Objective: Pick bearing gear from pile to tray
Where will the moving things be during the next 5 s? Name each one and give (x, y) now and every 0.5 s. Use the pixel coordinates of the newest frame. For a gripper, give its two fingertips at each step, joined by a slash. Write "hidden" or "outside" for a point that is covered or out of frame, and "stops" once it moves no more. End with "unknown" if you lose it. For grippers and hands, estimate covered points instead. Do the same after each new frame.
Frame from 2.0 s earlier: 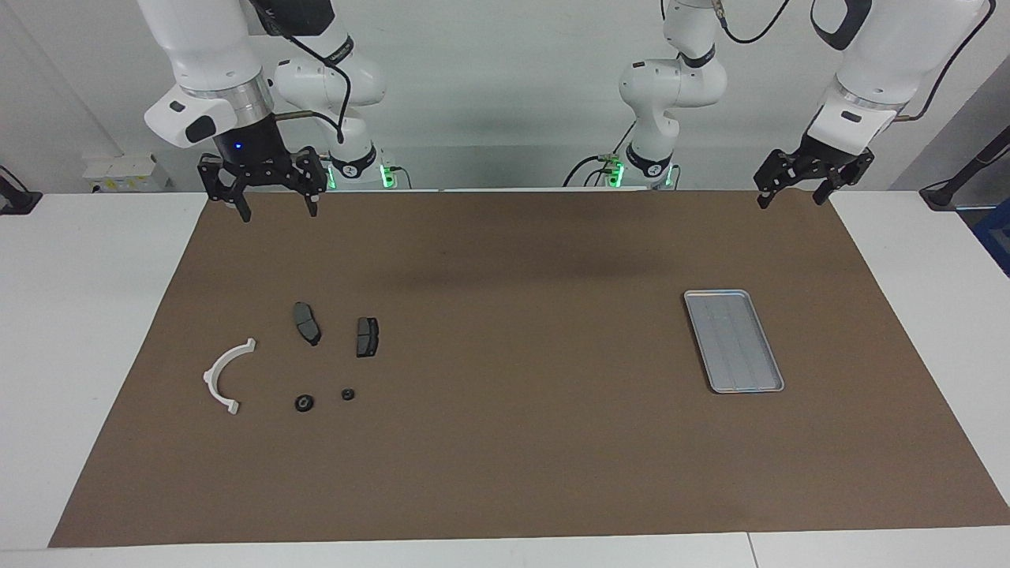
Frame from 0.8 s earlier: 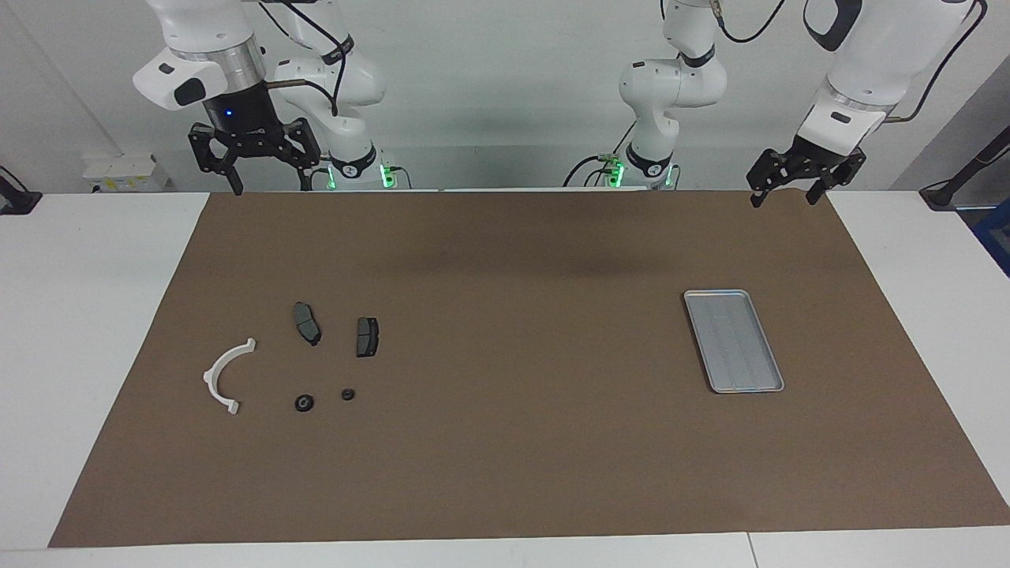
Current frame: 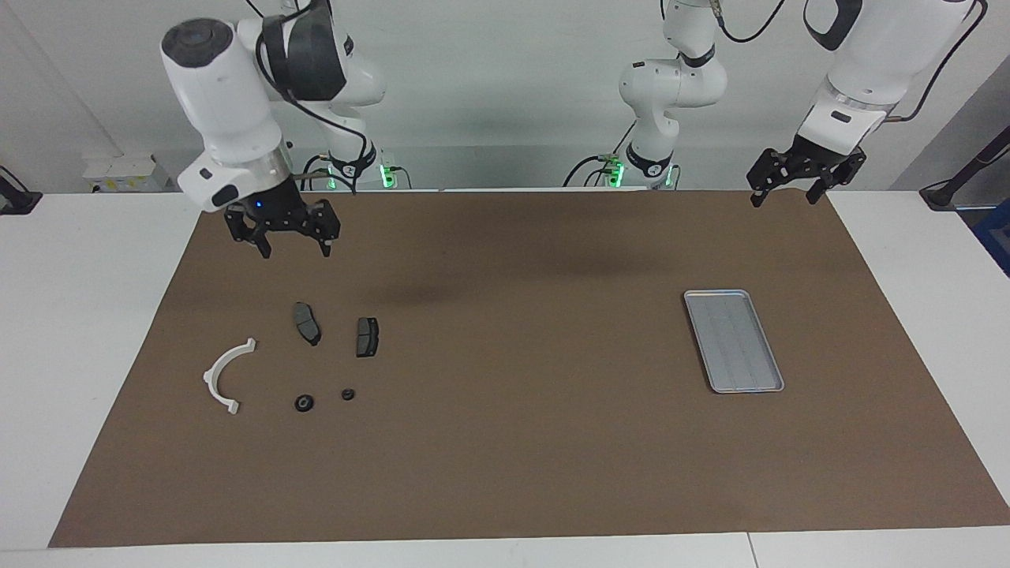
small black bearing gear: (347, 394) (347, 394) (347, 394) (347, 394) (347, 394) (347, 394) (347, 394) (369, 361) (473, 303) (533, 303) (547, 321)
robot's left gripper: (760, 202)/(811, 198) (760, 202)/(811, 198) (760, 202)/(811, 198) (760, 202)/(811, 198) (760, 202)/(811, 198) (755, 201)/(807, 198) (754, 204)/(806, 200) (755, 209)/(806, 205) (754, 212)/(805, 207) (750, 220)/(800, 215) (751, 227)/(799, 222)
robot's right gripper: (271, 258)/(326, 256) (311, 348)/(359, 349) (329, 377)/(373, 384) (332, 390)/(371, 399) (335, 395)/(363, 402) (339, 400)/(353, 403) (340, 399)/(350, 402) (352, 359)/(364, 361) (469, 295)/(480, 300) (524, 299)/(534, 304) (545, 330)/(554, 335)

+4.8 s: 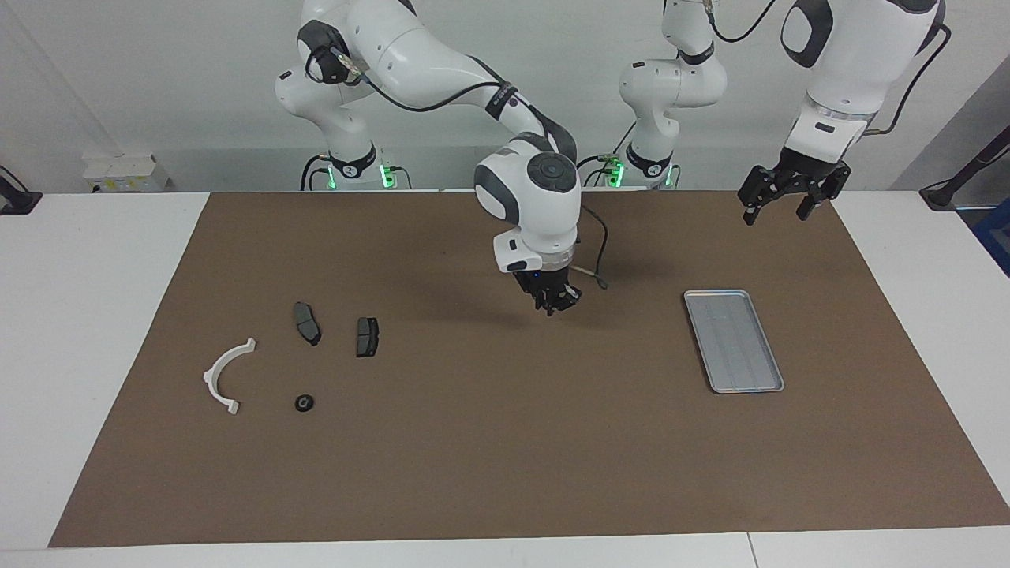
small black bearing gear: (549, 311) (545, 333) stops
robot's left gripper: (753, 221)/(802, 216) (749, 229)/(797, 224) (735, 234)/(780, 227) (643, 250)/(688, 241) (553, 318)/(594, 304) (540, 337)/(579, 323) (534, 337)/(569, 324) (531, 340)/(564, 329) (527, 337)/(561, 326) stops
robot's right gripper: (544, 314)/(554, 320) (539, 338)/(548, 343) (528, 333)/(547, 344) (459, 328)/(501, 348) (328, 357)/(376, 371) (282, 381)/(325, 397) (283, 390)/(323, 406) (284, 394)/(324, 409) (283, 397)/(316, 409) (292, 402)/(307, 407) (290, 399)/(306, 403)

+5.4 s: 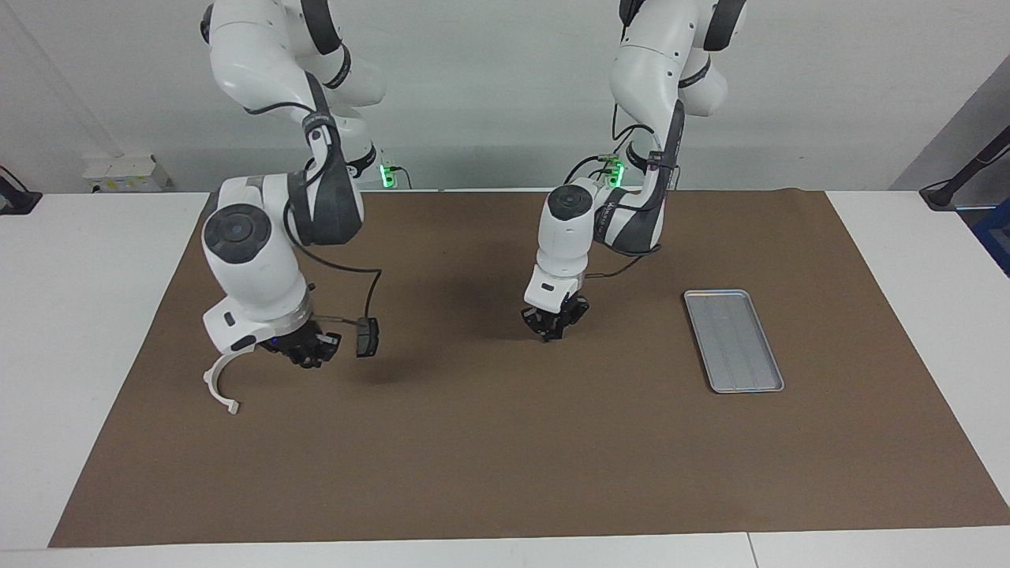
small black bearing gear: (546, 334) (574, 334) (698, 310) (758, 301) (745, 310) (728, 319) stops
larger black bearing gear: (311, 360) (361, 314) (421, 298) (482, 290) (527, 303) (553, 319) stops
robot's left gripper: (545, 341)/(558, 337) (570, 339)/(580, 336) (706, 303)/(718, 302) (753, 305)/(764, 305) (732, 316)/(742, 316) (725, 322)/(735, 322) (717, 322)/(741, 323) (665, 322)/(708, 318) (603, 316)/(645, 308) (550, 322)/(589, 313) (545, 334)/(580, 325)
robot's right gripper: (297, 361)/(316, 364) (347, 312)/(366, 318) (407, 293)/(424, 301) (495, 286)/(509, 295) (538, 301)/(550, 310) (547, 318)/(558, 326) (545, 318)/(559, 328) (529, 315)/(560, 337) (446, 340)/(485, 360) (348, 355)/(397, 362) (318, 356)/(368, 360)

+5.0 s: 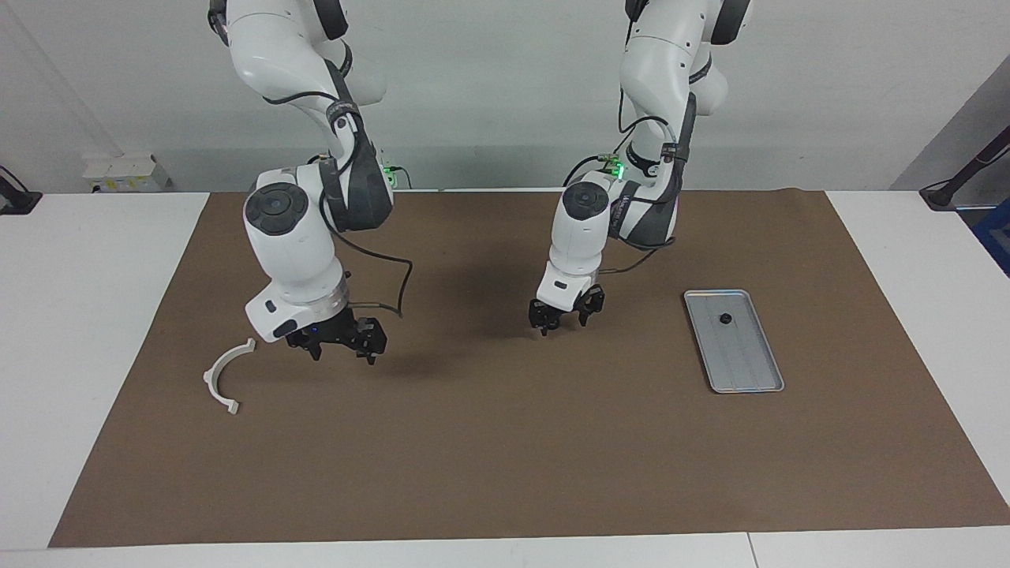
larger black bearing gear: (551, 322) (551, 322) (551, 322) (640, 318) (744, 314) (751, 322) (738, 340) stops
robot's left gripper: (545, 334)/(580, 325) (539, 330)/(573, 320) (543, 328)/(565, 322) (580, 338)/(594, 334) (738, 316)/(756, 315) (741, 336)/(758, 336) (733, 346)/(748, 346) (724, 346)/(748, 346) (748, 326)/(795, 325) (824, 230)/(873, 223) (791, 185)/(838, 178)
robot's right gripper: (320, 356)/(370, 361) (286, 353)/(340, 353) (271, 307)/(326, 304) (256, 239)/(314, 236) (252, 197)/(311, 194) (256, 192)/(315, 190) (256, 192)/(315, 190) (257, 192)/(315, 190) (257, 195)/(316, 194) (259, 196)/(317, 195) (266, 196)/(324, 193)

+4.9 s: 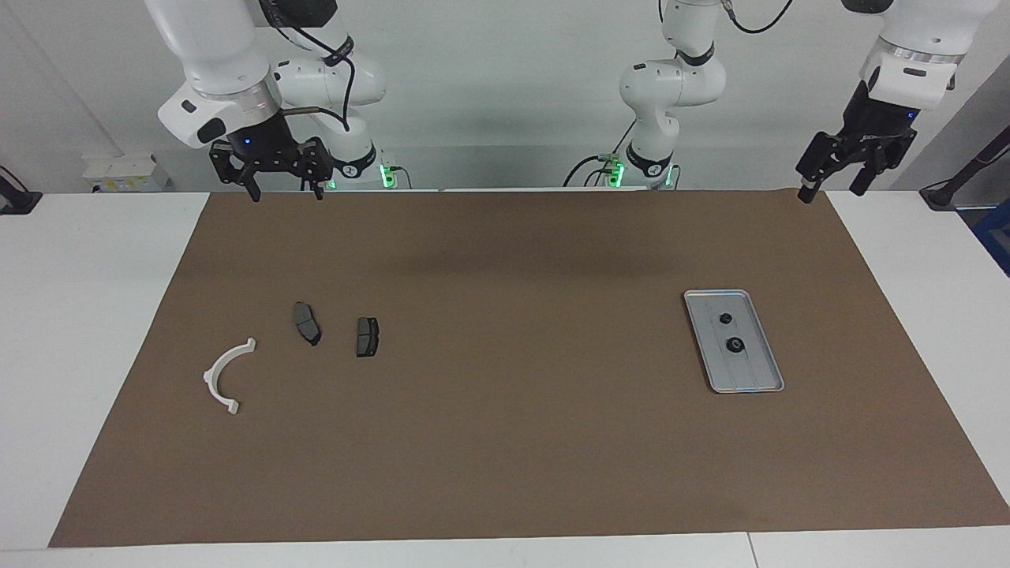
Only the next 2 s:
robot's left gripper: (794, 186)/(841, 179) (776, 187)/(824, 181) (766, 190)/(815, 184) stops

